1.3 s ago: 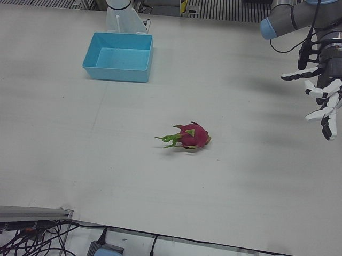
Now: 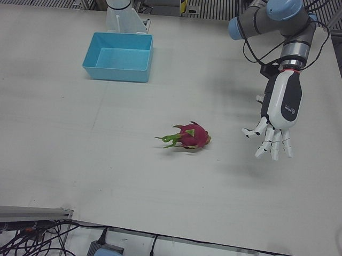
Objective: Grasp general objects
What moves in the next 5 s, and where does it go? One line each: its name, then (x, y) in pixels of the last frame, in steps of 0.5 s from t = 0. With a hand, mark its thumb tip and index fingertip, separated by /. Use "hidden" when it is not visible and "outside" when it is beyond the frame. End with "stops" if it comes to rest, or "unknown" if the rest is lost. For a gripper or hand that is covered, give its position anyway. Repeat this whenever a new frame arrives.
pink dragon fruit: (190, 137) (190, 137) (190, 137) (190, 137) (190, 137) (189, 136) (188, 135) (188, 135) (189, 133) (188, 130) (186, 126)
five-fingered robot hand: (257, 98)/(243, 130) (240, 103)/(225, 131) (222, 107)/(206, 133) (211, 111)/(194, 136) (201, 114)/(184, 141) (191, 117)/(175, 144) (187, 117)/(172, 142) (187, 117)/(172, 140) (189, 117)/(174, 136) (190, 116)/(178, 136) (190, 115)/(180, 136)

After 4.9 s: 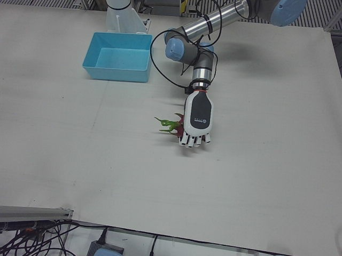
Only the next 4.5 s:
pink dragon fruit: (187, 126) (181, 123) (174, 120) (164, 113) (125, 68) (118, 51) (115, 36) (115, 29) (125, 41) (135, 53)
five-fingered robot hand: (191, 115)/(181, 136) (185, 113)/(172, 132) (180, 110)/(163, 128) (171, 104)/(150, 119) (135, 65)/(108, 71) (128, 50)/(102, 52) (124, 36)/(100, 36) (125, 31)/(103, 29) (143, 51)/(121, 49) (161, 70)/(138, 69)

